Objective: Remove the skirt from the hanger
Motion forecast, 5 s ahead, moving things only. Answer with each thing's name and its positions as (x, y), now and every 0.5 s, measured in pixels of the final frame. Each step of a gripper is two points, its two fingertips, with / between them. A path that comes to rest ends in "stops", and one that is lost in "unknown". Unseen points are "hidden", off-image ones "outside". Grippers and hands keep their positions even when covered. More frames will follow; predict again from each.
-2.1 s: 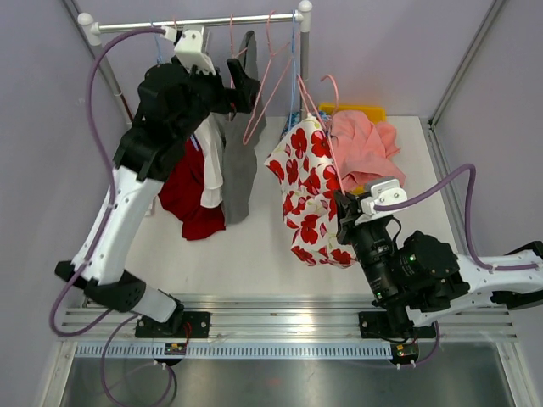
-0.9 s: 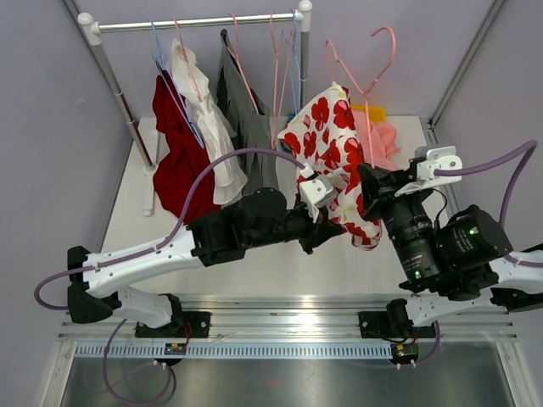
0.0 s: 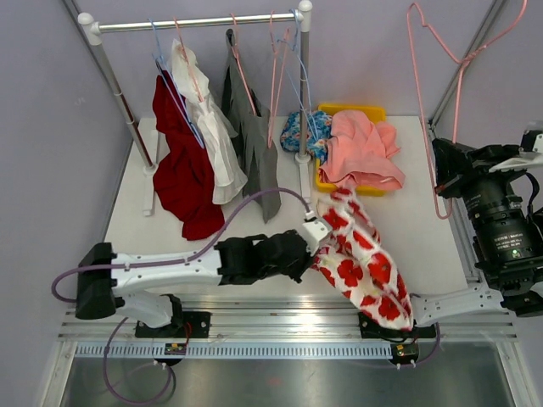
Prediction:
red floral skirt: (365, 258) (360, 193) (358, 157) (362, 174) stops
pink wire hanger: (448, 93) (443, 108) (424, 124) (373, 122) (308, 91) (253, 82) (273, 72) (277, 68) (274, 72) (279, 72) (287, 76)
robot's left gripper: (312, 262)/(313, 262) (371, 136)/(371, 136) (361, 106)/(370, 108) (330, 141)/(358, 149) (290, 213)/(321, 232) (219, 227)/(249, 235) (213, 228)/(244, 236) (206, 228)/(237, 236) (207, 228)/(239, 236) (190, 145)/(232, 147) (230, 66)/(268, 68)
robot's right gripper: (435, 137)/(435, 137) (442, 153)/(442, 153) (408, 169)/(408, 169) (395, 167)/(395, 167) (306, 137)/(306, 137) (266, 129)/(266, 129) (273, 112)/(273, 112) (276, 86)/(276, 86) (271, 107)/(302, 105) (277, 115)/(312, 110) (305, 178)/(335, 171)

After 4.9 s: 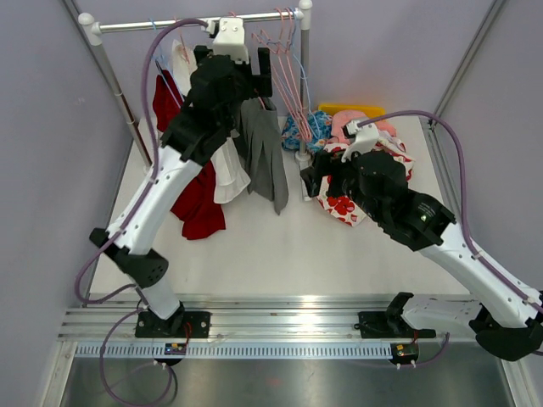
gray skirt: (258, 131) (260, 131) (258, 129) (248, 122) (255, 117) (255, 125) (256, 148) (270, 136) (264, 138) (250, 180) (239, 209)
pink wire hanger: (245, 65) (247, 65) (244, 66) (242, 67) (241, 61) (242, 63) (246, 77) (248, 67) (245, 68) (245, 96) (218, 98)
robot's left gripper: (226, 67)/(266, 68) (222, 66)/(258, 64) (239, 70)/(251, 69) (242, 70)/(243, 69) (246, 61)/(246, 61) (248, 64)/(249, 64) (249, 79)/(250, 79) (250, 71)/(250, 71) (247, 71)/(248, 71) (245, 91)/(245, 91) (218, 65)/(218, 65)
robot's right gripper: (303, 171)/(333, 164) (319, 195)/(347, 189) (319, 201)/(348, 194) (293, 201)/(320, 193) (237, 177)/(266, 167) (246, 166)/(247, 166) (256, 172)/(256, 172) (264, 169)/(264, 169) (257, 175)/(257, 175) (249, 212)/(249, 212) (263, 274)/(263, 274)

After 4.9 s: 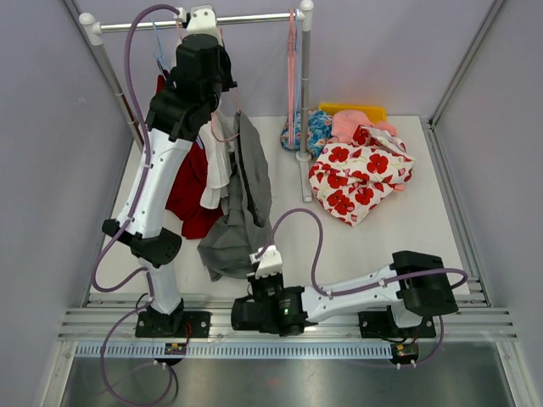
red floral skirt: (361, 174) (361, 174) (361, 174) (361, 174) (359, 176) (357, 180) (355, 182) stops
gray skirt: (238, 208) (244, 214) (280, 209) (358, 158) (389, 146) (386, 155) stops
pink wire hanger: (221, 93) (197, 129) (195, 196) (217, 160) (230, 112) (244, 74) (261, 68) (259, 74) (262, 76) stops
robot's left gripper: (220, 66)/(221, 66) (199, 83)/(199, 82) (207, 155)/(207, 155) (225, 130)/(225, 130) (220, 63)/(221, 63) (234, 22)/(234, 22) (263, 40)/(263, 40) (190, 43)/(231, 40) (170, 58)/(208, 52) (177, 68)/(210, 64) (188, 73)/(199, 71)
robot's right gripper: (260, 269)/(260, 269) (271, 247)/(271, 247) (318, 172)/(318, 172) (393, 74)/(393, 74) (366, 81)/(389, 88) (328, 161)/(350, 169) (301, 184)/(323, 187) (294, 196)/(317, 197) (300, 214)/(323, 214) (303, 217)/(326, 217) (304, 218)/(328, 218)

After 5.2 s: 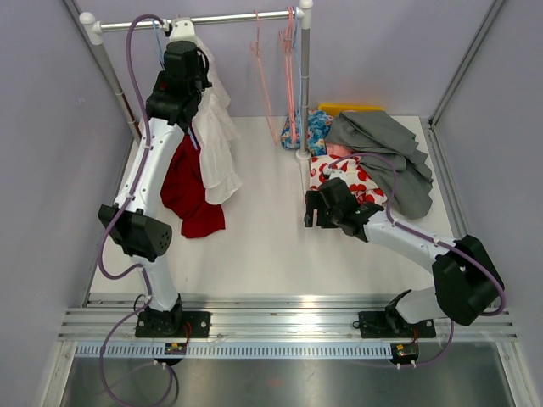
white skirt: (212, 117) (215, 110) (222, 117) (224, 130) (229, 146) (233, 160) (264, 206) (311, 174) (316, 180) (295, 208) (293, 213)
pink wire hanger: (192, 63) (195, 58) (197, 65) (195, 72) (200, 94) (194, 144) (190, 207) (200, 190) (214, 137) (229, 72) (244, 75)
robot's left gripper: (195, 72)/(196, 72) (199, 55)/(200, 55) (211, 63)/(212, 63) (200, 72)/(200, 72) (201, 78)/(202, 78) (210, 142)/(210, 142) (197, 193)/(197, 193) (199, 179)/(199, 179) (198, 95)/(198, 95) (231, 44)/(231, 44) (250, 70)/(251, 70)
robot's right gripper: (306, 219)/(329, 218) (252, 192)/(280, 182) (189, 211)/(220, 195) (215, 212)/(215, 212) (244, 279)/(244, 279) (262, 204)/(262, 204) (283, 195)/(283, 195) (382, 68)/(382, 68) (327, 167)/(350, 172) (308, 185)/(331, 189) (306, 195)/(329, 198)

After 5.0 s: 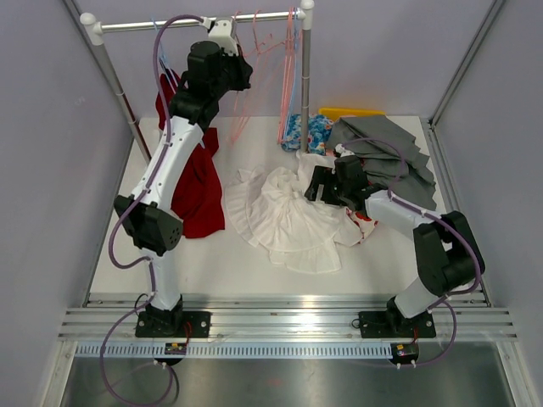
dark red skirt: (187, 163) (187, 163) (187, 163) (188, 161) (191, 157) (200, 159) (205, 165) (204, 174) (222, 180) (242, 173) (235, 193)
pink wire hanger: (287, 76) (287, 76) (290, 76) (291, 75) (290, 75) (291, 75) (291, 75) (291, 76) (293, 73) (289, 70) (276, 73)
pink wire hanger: (254, 75) (259, 76) (265, 76) (269, 75) (268, 74) (267, 75) (268, 75) (268, 76) (277, 73) (282, 70) (267, 71)
pink wire hanger: (244, 75) (241, 77) (242, 79) (246, 77) (249, 76) (248, 76) (247, 77) (245, 79) (262, 75) (277, 70) (262, 72)
blue wire hanger: (175, 89) (175, 89) (175, 89) (175, 88) (172, 80) (175, 76) (180, 81) (184, 91) (207, 94) (220, 87) (190, 106)
robot's left gripper: (250, 70)/(251, 70) (186, 60)/(222, 59) (155, 88)/(191, 82) (177, 89)/(179, 89) (174, 79)/(175, 79) (178, 66)/(179, 65) (181, 68)/(182, 68) (186, 86)/(186, 85) (193, 98)/(194, 98) (212, 107)/(212, 107) (176, 104)/(176, 104)
robot's right gripper: (306, 195)/(329, 198) (306, 202)/(330, 205) (320, 207)/(347, 211) (347, 196)/(377, 204) (324, 166)/(355, 165) (205, 178)/(240, 165) (184, 172)/(214, 164) (191, 183)/(191, 183) (185, 189)/(185, 189) (176, 193)/(176, 193) (199, 233)/(199, 233)

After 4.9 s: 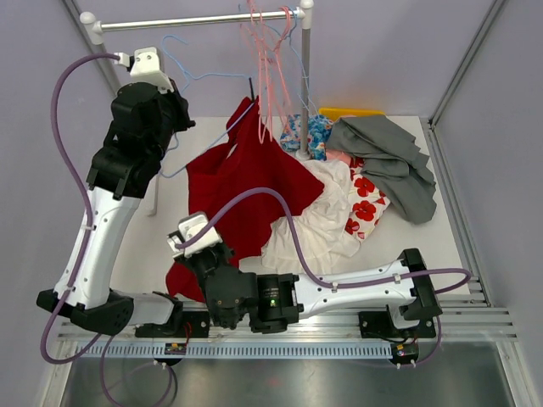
dark red skirt: (242, 195) (216, 188) (289, 187) (297, 182) (295, 213) (328, 195) (355, 180) (361, 161) (362, 155) (348, 161) (348, 161)
pink wire hanger: (264, 70) (276, 75) stops
pink wire hanger: (259, 70) (271, 76) stops
blue wire hanger: (202, 106) (159, 106) (176, 110) (178, 123) (196, 237) (226, 227) (255, 225) (260, 272) (264, 252) (220, 124) (193, 136)
robot's left gripper: (185, 101)/(185, 101) (150, 97)/(150, 97) (149, 101)/(149, 101) (170, 112)/(170, 112) (198, 228)/(198, 228) (213, 226)/(214, 226) (236, 233)/(236, 233) (241, 283)/(241, 284) (248, 267)/(248, 268) (199, 152)/(200, 152) (185, 148)/(185, 148)
robot's right gripper: (194, 220)/(194, 220) (222, 237)/(222, 237) (349, 195)/(349, 195) (355, 195)/(355, 195) (324, 184)/(324, 184) (389, 148)/(389, 148) (418, 127)/(418, 127) (421, 99)/(421, 99) (376, 85)/(402, 97) (361, 151)/(388, 161) (356, 165)/(382, 176)

